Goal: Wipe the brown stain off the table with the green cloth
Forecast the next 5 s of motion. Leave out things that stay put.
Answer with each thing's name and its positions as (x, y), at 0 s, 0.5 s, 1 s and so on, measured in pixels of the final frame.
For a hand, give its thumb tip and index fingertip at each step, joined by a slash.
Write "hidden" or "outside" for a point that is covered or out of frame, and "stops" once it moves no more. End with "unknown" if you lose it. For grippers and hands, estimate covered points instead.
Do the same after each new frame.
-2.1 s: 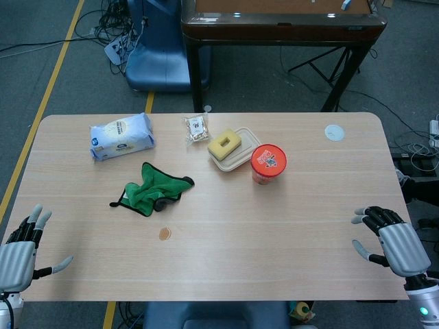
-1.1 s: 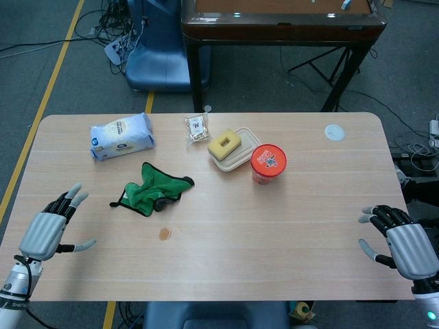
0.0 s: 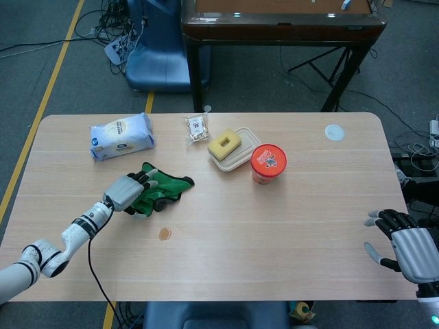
green cloth: (153, 190) (153, 190) (153, 191) (151, 199) (150, 213) (162, 233) (164, 234) (156, 223) (154, 223) (167, 236) (176, 255)
left robot hand: (146, 216)/(157, 182) (149, 212)/(155, 185) (147, 209)/(150, 188) (146, 214)/(147, 197) (150, 229)/(150, 211) (166, 253)/(167, 236) (169, 249)/(170, 232) (159, 228)/(158, 212) (156, 227)/(155, 211) (172, 255)/(174, 237) (180, 272)/(184, 253)

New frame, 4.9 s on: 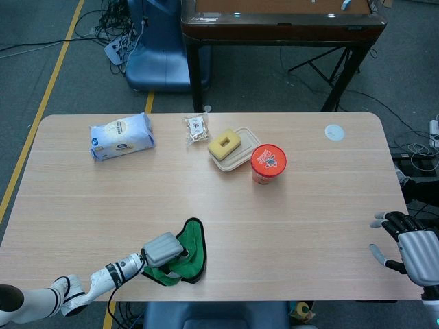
green cloth: (178, 256) (169, 251) (162, 234) (152, 208) (150, 178) (153, 182) (154, 184) (151, 184) (150, 188) stops
left robot hand: (182, 276)/(185, 256) (174, 258)/(178, 241) (165, 235)/(166, 219) (151, 205)/(149, 190) (147, 178)/(144, 162) (150, 180)/(154, 139) (145, 188)/(147, 145) (135, 192)/(139, 149) (132, 195)/(132, 154) (126, 206)/(119, 162) (104, 228)/(88, 183)

